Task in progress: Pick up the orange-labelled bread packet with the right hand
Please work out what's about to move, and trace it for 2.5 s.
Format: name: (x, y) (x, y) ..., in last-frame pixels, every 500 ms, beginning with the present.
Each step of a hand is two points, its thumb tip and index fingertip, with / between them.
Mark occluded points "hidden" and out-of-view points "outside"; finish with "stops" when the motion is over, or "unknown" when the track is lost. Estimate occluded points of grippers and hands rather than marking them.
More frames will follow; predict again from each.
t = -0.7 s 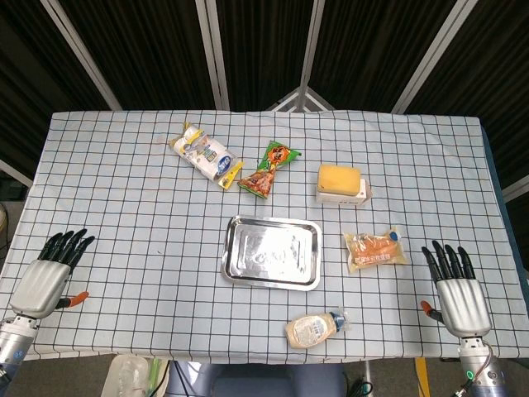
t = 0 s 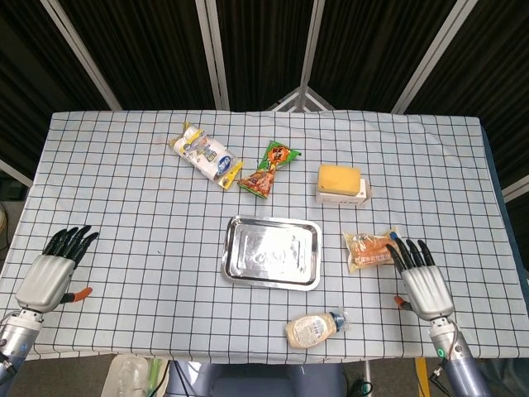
orange-labelled bread packet: (375, 251) (375, 251) (371, 251) (347, 251) (292, 248) (281, 248)
right robot hand: (395, 298)/(388, 245) (383, 276)/(373, 226) (373, 265)/(366, 237) (348, 264)/(340, 236) (289, 261)/(281, 229) (283, 263)/(277, 222)

